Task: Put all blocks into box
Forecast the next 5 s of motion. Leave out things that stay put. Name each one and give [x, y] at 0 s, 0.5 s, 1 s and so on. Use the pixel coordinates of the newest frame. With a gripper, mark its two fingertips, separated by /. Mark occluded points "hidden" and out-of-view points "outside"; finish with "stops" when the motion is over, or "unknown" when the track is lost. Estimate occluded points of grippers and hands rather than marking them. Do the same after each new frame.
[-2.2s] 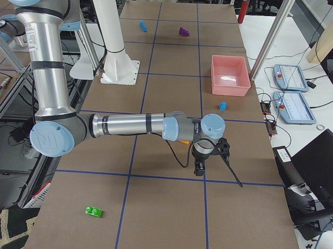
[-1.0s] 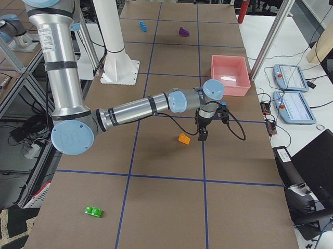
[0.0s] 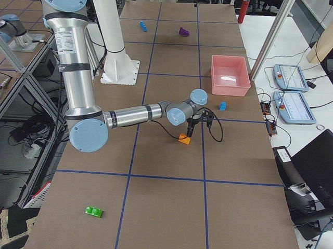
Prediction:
orange block: [184, 139] [184, 139] [185, 137] [200, 115] [215, 92] [229, 71] [232, 69] [235, 67] [233, 69] [229, 75] [226, 79]
purple block: [184, 32] [184, 32] [184, 32] [184, 32] [184, 32] [184, 32] [184, 32] [184, 32] [186, 30] [190, 27] [199, 25]
robot's left gripper: [197, 3]/[195, 7] [197, 3]/[195, 7] [197, 3]/[195, 7] [197, 3]/[197, 8] [195, 14]/[195, 18] [190, 23]/[189, 27] [187, 27]/[186, 31] [186, 29]/[185, 33] [185, 30]/[185, 32] [186, 28]/[185, 30] [201, 20]/[201, 22]
robot's right gripper: [191, 123]/[189, 136] [187, 129]/[185, 142] [187, 134]/[184, 143] [189, 130]/[188, 134] [207, 103]/[207, 107] [229, 70]/[229, 74] [236, 62]/[236, 66] [236, 64]/[237, 67] [236, 63]/[237, 68] [237, 58]/[240, 67] [235, 73]/[240, 82]

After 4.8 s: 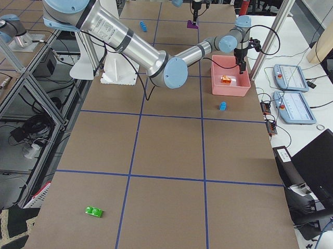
purple block: [192, 25] [210, 25] [228, 25] [233, 35] [234, 47] [235, 56] hidden hidden hidden hidden [232, 73]
small blue block: [223, 106] [223, 106] [223, 106] [223, 106] [223, 106] [224, 105] [227, 99] [230, 94] [232, 86] [233, 78] [234, 71]
robot's left gripper: [195, 23]/[194, 25] [214, 18]/[215, 20] [231, 22]/[233, 23] [239, 27]/[240, 29] [238, 45]/[240, 47] [236, 54]/[238, 56] [236, 50]/[240, 55] [232, 39]/[236, 45] [219, 29]/[219, 36] [199, 22]/[197, 27] [180, 13]/[178, 19]
robot's right gripper: [237, 65]/[241, 74] [232, 85]/[237, 94] [226, 95]/[231, 104] [222, 99]/[227, 108] [222, 102]/[226, 111] [222, 103]/[226, 111] [224, 105]/[225, 108] [230, 93]/[232, 96] [236, 72]/[237, 76] [234, 66]/[235, 70] [234, 68]/[235, 71]

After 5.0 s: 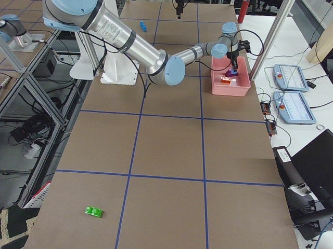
small blue block: [234, 71] [235, 80] [236, 86] stops
robot's left gripper: [182, 14]/[179, 19] [169, 9]/[165, 14] [158, 9]/[152, 13] [152, 14]/[146, 18] [147, 20]/[141, 24] [148, 23]/[142, 28] [147, 24]/[142, 28] [146, 24]/[140, 28] [144, 25]/[139, 28] [142, 26]/[141, 27] [142, 19]/[140, 21]
robot's right gripper: [234, 68]/[235, 71] [235, 67]/[237, 73] [235, 65]/[237, 74] [232, 68]/[235, 77] [231, 68]/[234, 78] [228, 61]/[230, 71] [223, 53]/[224, 62] [221, 54]/[223, 63] [216, 62]/[219, 71] [208, 81]/[212, 91] [191, 103]/[196, 114]

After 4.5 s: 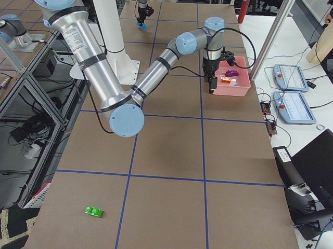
long blue block: [142, 25] [148, 24] [154, 24] [160, 23] [182, 24] [197, 26] [210, 29] [222, 31] [228, 35] [235, 39] [228, 57]
robot's left gripper: [142, 25]/[141, 27] [142, 19]/[140, 21] [143, 18]/[142, 19] [161, 23]/[160, 24] [184, 24]/[184, 24] [205, 26]/[206, 26] [212, 27]/[213, 28] [222, 30]/[223, 30] [230, 31]/[231, 32] [235, 36]/[236, 37] [235, 51]/[237, 53]
robot's right gripper: [207, 83]/[211, 93] [190, 104]/[195, 116] [172, 128]/[176, 141] [151, 152]/[155, 167] [131, 176]/[133, 194] [113, 189]/[112, 208] [103, 199]/[101, 219] [96, 204]/[93, 224] [95, 204]/[91, 223] [98, 206]/[97, 213] [107, 200]/[106, 207]

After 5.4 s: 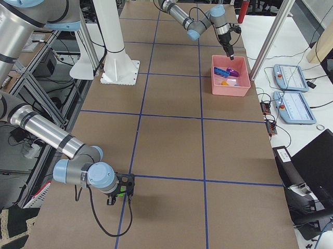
green block: [118, 191] [156, 159] [192, 119] [226, 74] [227, 76] [226, 79] [225, 82] hidden hidden hidden [225, 80]
robot's left gripper: [229, 57]/[233, 60] [226, 54]/[230, 57] [222, 41]/[225, 43] [217, 27]/[220, 27] [209, 20]/[212, 21] [204, 14]/[205, 16] [203, 12]/[204, 15] [202, 10]/[203, 13] [200, 1]/[199, 6] outside outside
robot's right gripper: [117, 188]/[116, 195] [152, 157]/[151, 164] [205, 111]/[205, 118] [226, 73]/[227, 78] [232, 67]/[232, 70] [232, 66]/[232, 70] [234, 60]/[236, 69] [236, 68]/[240, 78] [225, 104]/[232, 116] [206, 136]/[212, 151] [196, 149]/[201, 165]

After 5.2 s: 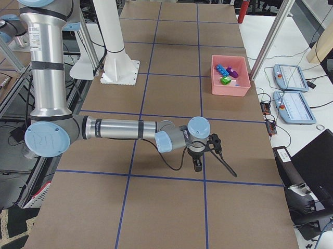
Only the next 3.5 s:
robot's right gripper: [192, 152]/[196, 169] [183, 163]/[184, 181] [179, 157]/[178, 175] [174, 152]/[174, 170] stops

